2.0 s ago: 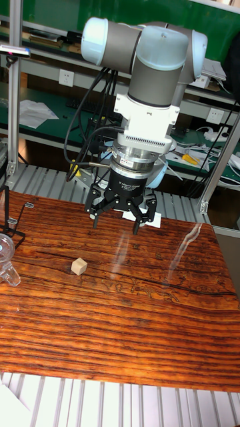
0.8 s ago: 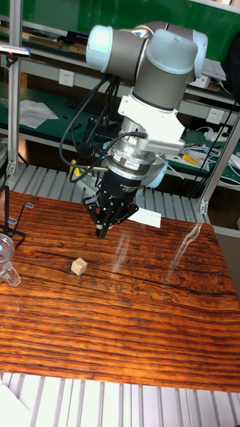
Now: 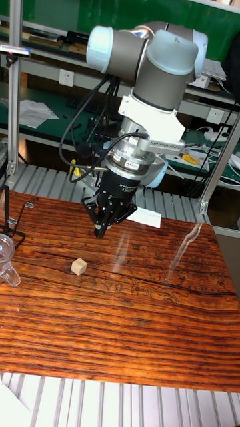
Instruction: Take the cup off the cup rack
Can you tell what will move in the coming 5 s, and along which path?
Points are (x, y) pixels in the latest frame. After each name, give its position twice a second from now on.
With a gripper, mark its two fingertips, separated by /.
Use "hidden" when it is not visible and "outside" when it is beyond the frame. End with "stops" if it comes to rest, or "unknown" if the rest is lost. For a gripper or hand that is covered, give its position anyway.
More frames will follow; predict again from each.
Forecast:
black two-finger gripper: (97, 236)/(101, 237) (86, 235)/(89, 236) (77, 232)/(80, 234) (71, 229)/(74, 230) (74, 229)/(78, 230) (78, 228)/(81, 230) (79, 231)/(82, 232) (67, 245)/(70, 246) (55, 259)/(58, 261) (43, 260)/(50, 260) (28, 260)/(39, 259)

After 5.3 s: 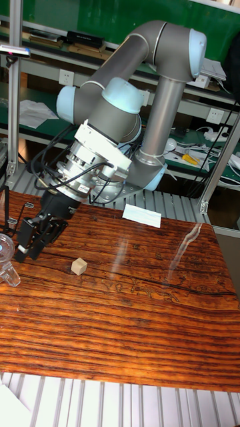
black two-finger gripper: (19, 260)/(33, 259) (15, 259)/(29, 256) (12, 256)/(25, 254) (9, 254)/(21, 252) (5, 254)/(17, 252) (7, 256)/(20, 255) (9, 259)/(22, 258) (10, 263)/(24, 261) (8, 268)/(20, 265) (6, 273)/(17, 270) (4, 277)/(14, 273)

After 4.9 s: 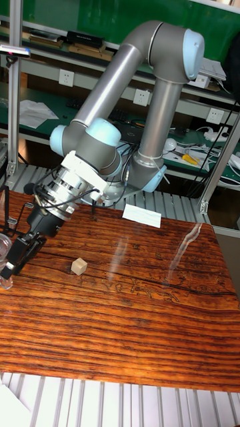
clear plastic cup with handle: (2, 261) (2, 261) (2, 261) (2, 262) (2, 262) (2, 262) (2, 263) (1, 261) (1, 258) (0, 252) (0, 246)
black two-finger gripper: (4, 277)/(14, 273) (3, 277)/(13, 273) (2, 277)/(11, 272) (2, 277)/(10, 272) (2, 279)/(10, 274) (2, 280)/(9, 275) (1, 280)/(6, 276) (0, 277)/(4, 275) (0, 274)/(2, 272) (0, 267)/(1, 264) (0, 258)/(0, 256)

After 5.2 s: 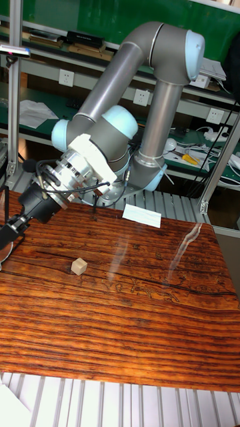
clear plastic cup with handle: (0, 244) (1, 239) (2, 233) (13, 229) (25, 224) (36, 226) (50, 230) (76, 234) (105, 239) (134, 244) (150, 245)
black two-finger gripper: (0, 255)/(0, 253) (0, 250)/(1, 249) (0, 245)/(1, 244) (11, 244)/(14, 242) (22, 242)/(26, 240) (32, 243)/(37, 241) (45, 246)/(50, 244) (69, 251)/(74, 249) (96, 256)/(101, 254) (122, 261)/(128, 260) (140, 265)/(147, 263)

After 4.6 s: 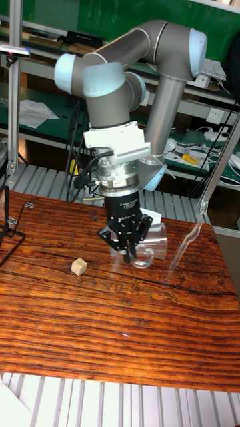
clear plastic cup with handle: (140, 245) (152, 245) (159, 254) (166, 262) (169, 267) (170, 272) (169, 278) (167, 284) (167, 283) (169, 281) (172, 279)
black two-finger gripper: (127, 262)/(134, 261) (144, 266)/(150, 263) (150, 275)/(157, 271) (157, 284)/(163, 280) (159, 289)/(166, 284) (160, 294)/(167, 290) (159, 300)/(166, 296) (157, 306)/(164, 302) (158, 305)/(165, 301) (159, 304)/(166, 300) (162, 302)/(169, 297)

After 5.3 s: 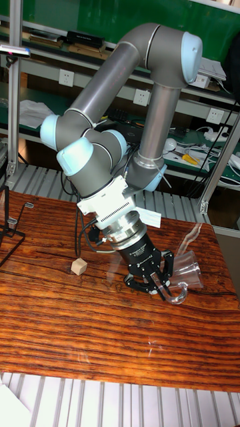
clear plastic cup with handle: (174, 277) (178, 276) (178, 284) (178, 292) (177, 295) (177, 297) (176, 297) (176, 296) (175, 295) (174, 294) (174, 293)
black two-finger gripper: (164, 300)/(171, 296) (168, 300)/(175, 295) (168, 308)/(175, 303) (168, 317)/(175, 312) (168, 319)/(174, 314) (167, 321)/(174, 316) (167, 322)/(173, 317) (167, 321)/(173, 316) (167, 320)/(173, 315) stops

